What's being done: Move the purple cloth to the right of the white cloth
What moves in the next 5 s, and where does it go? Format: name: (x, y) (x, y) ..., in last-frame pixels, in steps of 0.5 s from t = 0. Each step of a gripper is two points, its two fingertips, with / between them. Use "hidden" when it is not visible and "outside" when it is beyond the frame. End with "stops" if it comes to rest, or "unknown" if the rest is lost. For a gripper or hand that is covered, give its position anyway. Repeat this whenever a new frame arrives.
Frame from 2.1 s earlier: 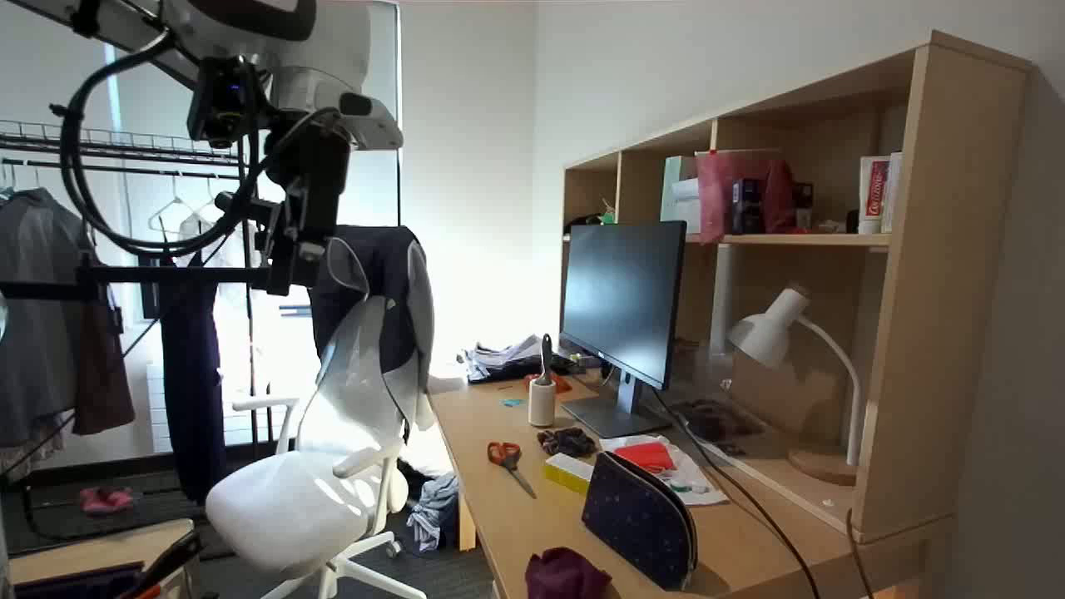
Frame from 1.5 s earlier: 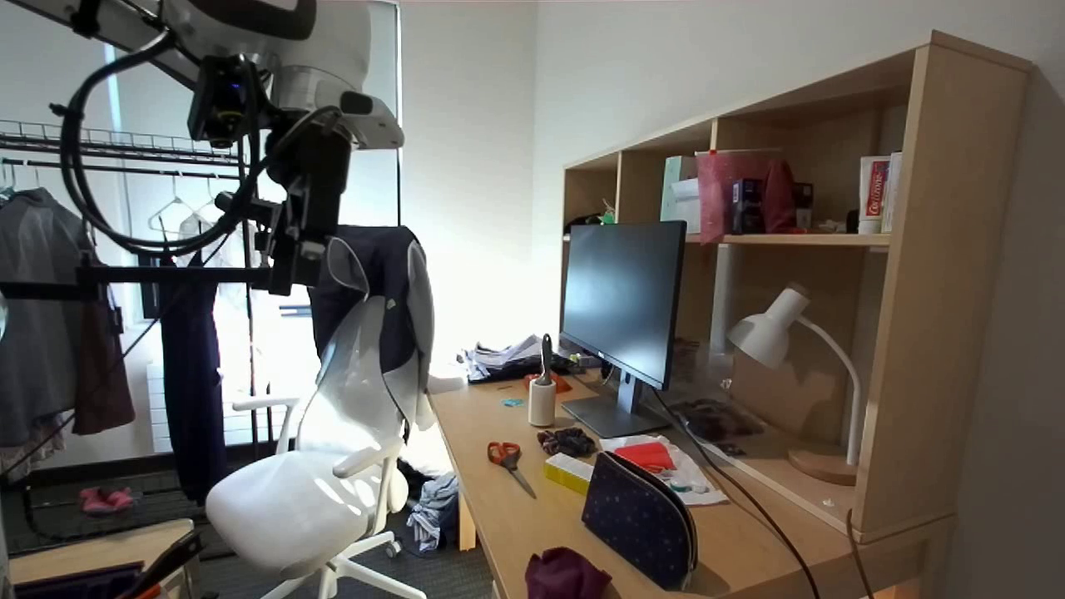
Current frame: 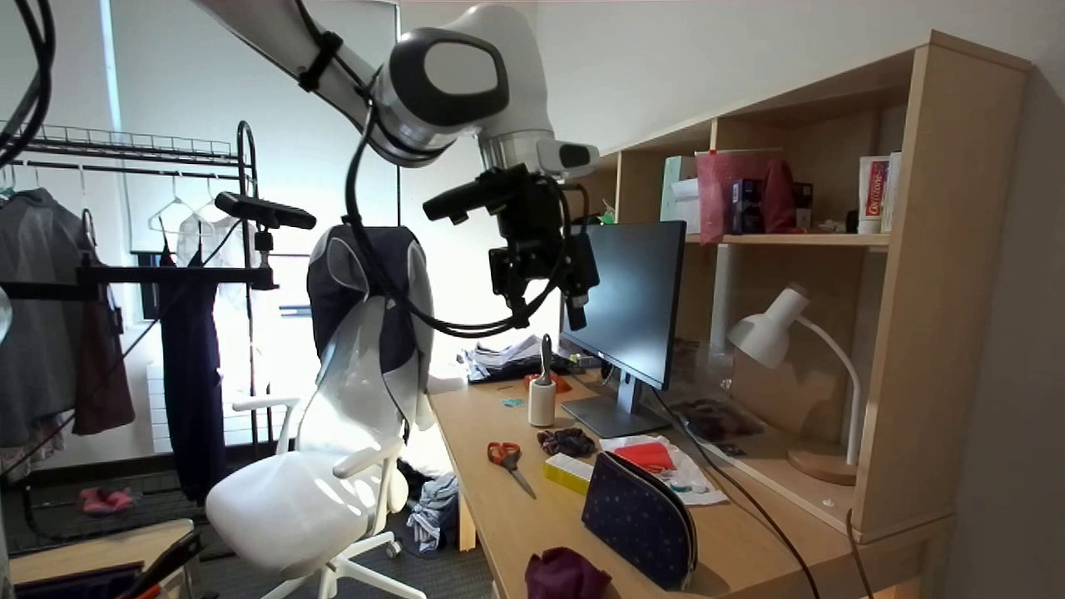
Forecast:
gripper: (576, 328)/(525, 328) (587, 342)/(534, 338) (602, 363)/(552, 353) (604, 446)/(561, 414) (593, 506)/(554, 461) (594, 506)/(555, 461) (617, 553)/(580, 494) (627, 597)/(594, 536) outside/(590, 545) (589, 589)/(564, 537) outside/(558, 561)

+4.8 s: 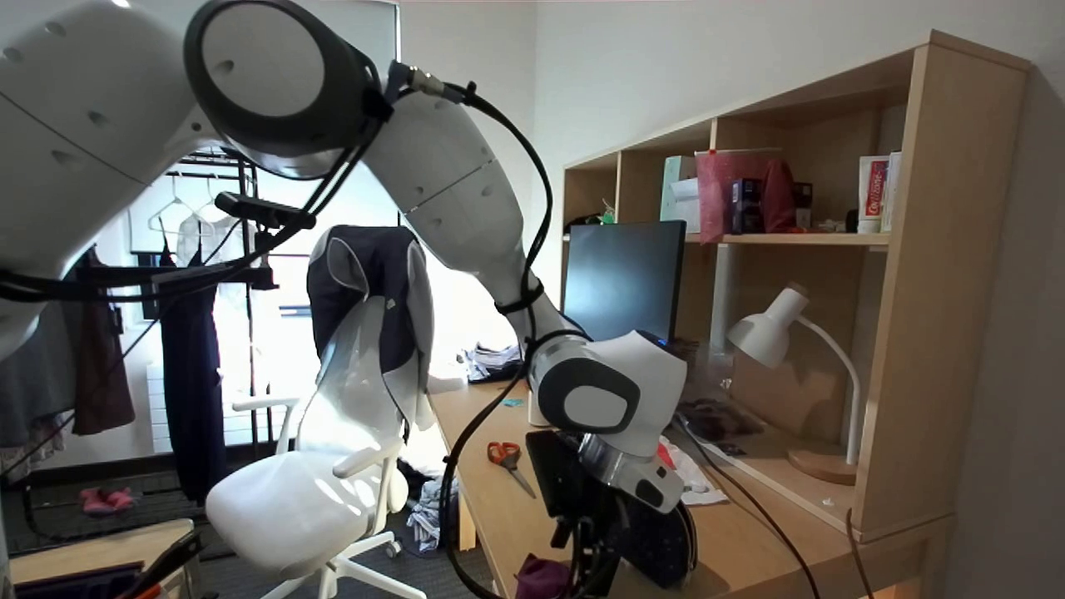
purple cloth: (553, 584) (544, 588) (543, 586) (556, 576) (605, 542) (629, 499) (620, 459) (633, 423) (672, 385) (704, 402) (713, 419)
gripper: outside/(558, 551) outside/(557, 578) outside/(563, 596) (585, 595)/(585, 595) (627, 519)/(627, 519) (629, 449)/(629, 449) (622, 393)/(622, 393) (636, 378)/(636, 378) (675, 319)/(675, 319) (717, 364)/(717, 364) (719, 366)/(718, 366)

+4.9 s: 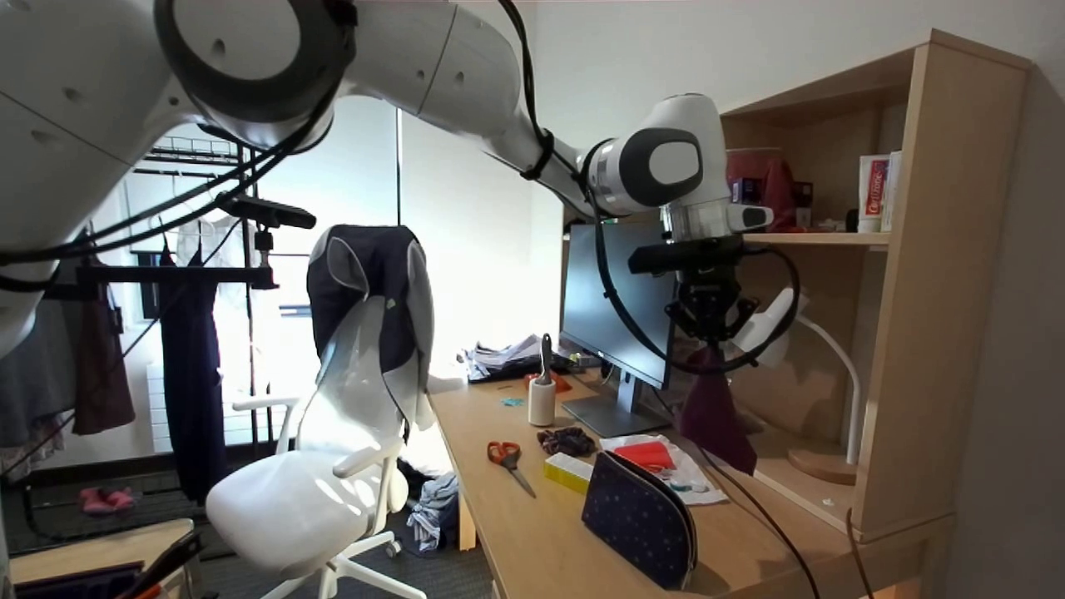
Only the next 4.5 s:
purple cloth: (714, 418) (710, 430) (704, 466) (701, 485) (698, 503) (695, 517) stops
gripper: (719, 365)/(718, 365) (714, 379)/(714, 379) (709, 415)/(709, 415) (706, 453)/(705, 452) (692, 468)/(692, 468) (686, 477)/(676, 475) (708, 462)/(670, 453) (718, 439)/(664, 427) (714, 415)/(661, 403) (711, 403)/(659, 391)

